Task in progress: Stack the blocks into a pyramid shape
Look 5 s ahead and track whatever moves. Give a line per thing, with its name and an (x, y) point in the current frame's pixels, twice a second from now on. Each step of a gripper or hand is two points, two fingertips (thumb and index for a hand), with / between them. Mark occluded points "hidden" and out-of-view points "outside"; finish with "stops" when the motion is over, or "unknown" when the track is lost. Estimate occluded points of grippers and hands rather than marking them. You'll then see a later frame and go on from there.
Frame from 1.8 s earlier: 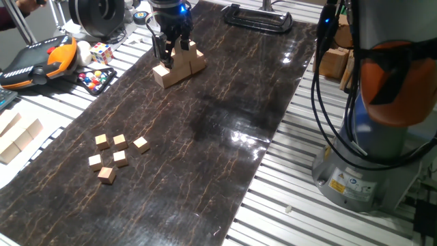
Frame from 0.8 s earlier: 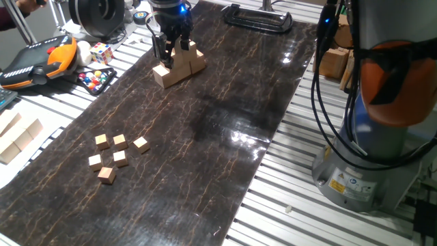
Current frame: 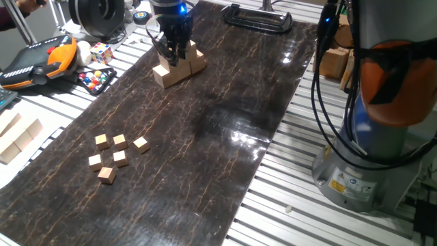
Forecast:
human hand: (39, 2)/(43, 5) (39, 2)/(43, 5) (38, 2)/(44, 4) (37, 3)/(45, 5) (35, 6)/(44, 8) (33, 9)/(43, 11) (31, 11)/(42, 13) (30, 11)/(41, 14) (29, 11)/(39, 13) (27, 8)/(38, 9) (24, 7)/(36, 5)
gripper: (174, 65)/(182, 59) (178, 62)/(178, 62) (177, 65)/(177, 65) (174, 69)/(174, 69) (170, 73)/(170, 73) (168, 80)/(168, 80) (165, 86)/(165, 86) (164, 90)/(164, 90) (162, 92)/(162, 92) (157, 94)/(157, 94) (155, 97)/(155, 97)

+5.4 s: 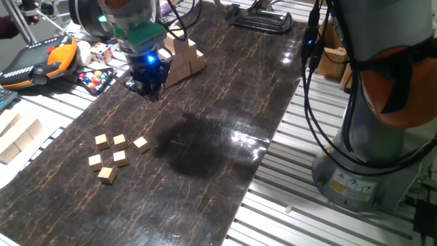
gripper: (154, 98)/(154, 98) (151, 102)/(151, 102) (150, 104)/(150, 104) (150, 104)/(150, 104) (150, 104)/(150, 104) (144, 110)/(144, 110) (132, 120)/(133, 120) (119, 129)/(131, 123) (112, 133)/(132, 126) (111, 138)/(130, 131) (110, 141)/(128, 135)

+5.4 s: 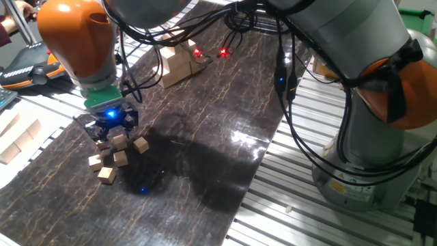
small wooden cube: (120, 142) (120, 142) (120, 142) (120, 142) (121, 143) (121, 144) (119, 145) (117, 147) (117, 150) stops
gripper: (108, 142)/(126, 136) (109, 143)/(127, 137) (110, 144)/(127, 137) (113, 144)/(125, 139) (115, 144)/(124, 140) (115, 145)/(125, 142) (114, 147)/(124, 144) (112, 149)/(122, 146) (111, 152)/(122, 149) stops

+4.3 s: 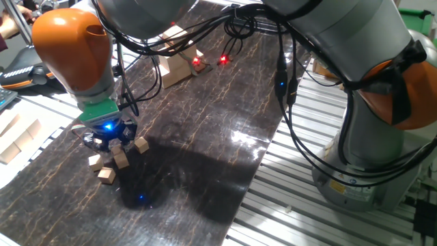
human hand: (22, 15)/(31, 18) (22, 15)/(32, 18) (23, 15)/(32, 18) (23, 15)/(32, 18) (23, 15)/(32, 19) (22, 14)/(31, 17) (21, 12)/(30, 13) (23, 10)/(32, 10) (29, 11)/(39, 10) (33, 13)/(43, 11) (35, 15)/(45, 13)
gripper: (111, 153)/(122, 149) (112, 154)/(122, 151) (112, 155)/(123, 151) (112, 155)/(123, 152) (112, 156)/(123, 152) (110, 156)/(125, 151) (108, 153)/(125, 147) (112, 144)/(129, 138) (123, 140)/(139, 133) (130, 141)/(145, 134) (132, 146)/(147, 139)

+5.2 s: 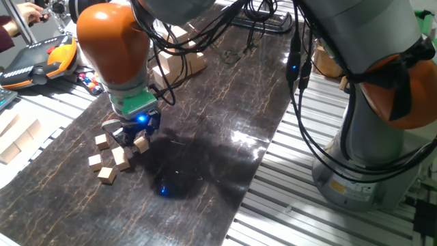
small wooden cube: (141, 145) (136, 141) (131, 138) (122, 137) (118, 138) (117, 142) (116, 143) stops
human hand: (36, 16)/(45, 14) (32, 13)/(42, 11) (29, 11)/(39, 9) (24, 10)/(33, 10) (21, 11)/(30, 11) (22, 12)/(31, 14) stops
gripper: (133, 148)/(147, 140) (135, 147)/(145, 142) (130, 140)/(140, 135) (117, 137)/(127, 133) (111, 139)/(121, 135) (110, 142)/(121, 138) (110, 144)/(121, 140) stops

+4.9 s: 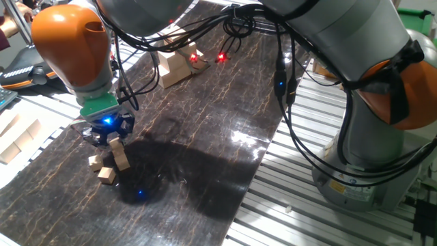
human hand: (21, 14)/(31, 17) (22, 14)/(31, 17) (23, 14)/(32, 18) (23, 14)/(32, 18) (23, 14)/(32, 18) outside outside outside (7, 17)/(14, 19) (8, 22)/(15, 25) (9, 24)/(16, 27)
gripper: (109, 147)/(120, 143) (110, 147)/(120, 143) (109, 148)/(121, 143) (109, 148)/(121, 143) (106, 148)/(123, 142) (104, 144)/(122, 137) (101, 145)/(120, 139) (100, 156)/(119, 151) (98, 164)/(117, 161) (98, 167)/(117, 167) (98, 169)/(117, 169)

